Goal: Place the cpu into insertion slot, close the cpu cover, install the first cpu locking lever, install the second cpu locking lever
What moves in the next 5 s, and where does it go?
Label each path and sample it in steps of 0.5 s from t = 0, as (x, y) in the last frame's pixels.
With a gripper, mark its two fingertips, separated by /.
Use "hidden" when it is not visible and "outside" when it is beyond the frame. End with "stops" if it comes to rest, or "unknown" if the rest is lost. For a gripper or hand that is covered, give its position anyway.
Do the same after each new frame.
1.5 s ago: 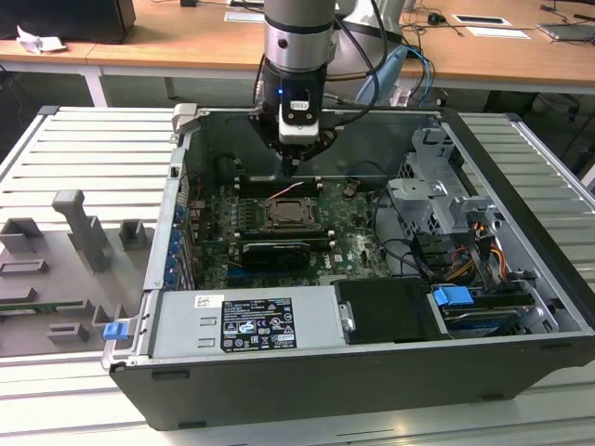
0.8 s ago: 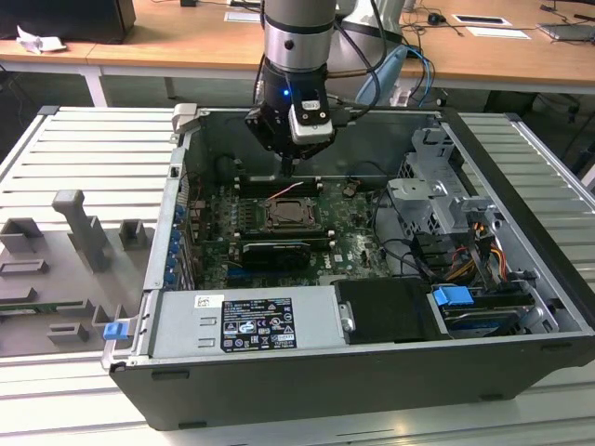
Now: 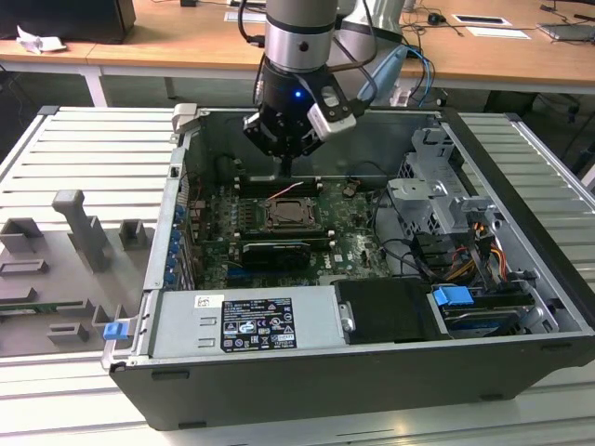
gripper: (285, 179)/(284, 179) (284, 180)/(284, 180) (285, 180)/(284, 180) (287, 181)/(286, 181) (294, 181)/(294, 181) (293, 185)/(293, 185) stops

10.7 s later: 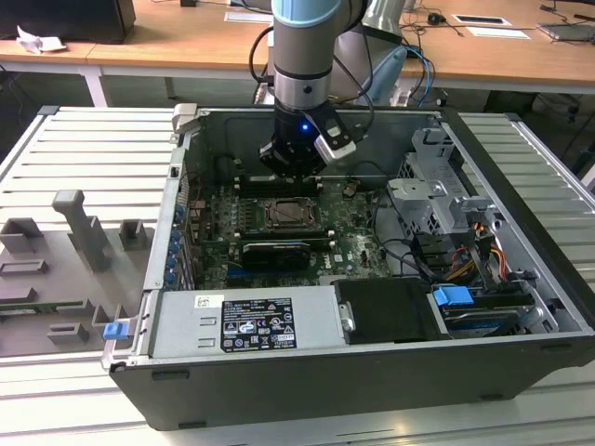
gripper: (297, 195)/(297, 196) (297, 196)/(297, 196) (297, 197)/(297, 197) (297, 197)/(297, 197) (297, 198)/(297, 198) (298, 189)/(298, 189) (299, 190)/(299, 190) (298, 198)/(298, 198) (299, 207)/(299, 207) (300, 209)/(299, 209) (300, 212)/(300, 212)

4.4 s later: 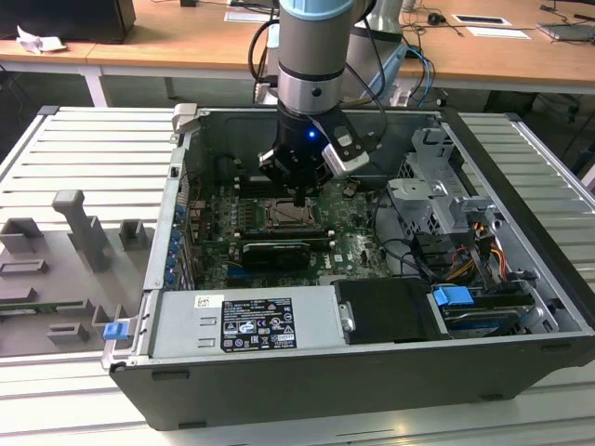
gripper: (300, 208)/(299, 208) (300, 211)/(300, 211) (301, 215)/(300, 215) (298, 219)/(298, 219) (291, 223)/(290, 223) (285, 227)/(284, 227) (282, 231)/(282, 231) (272, 232)/(272, 232) (268, 233)/(267, 233) stops

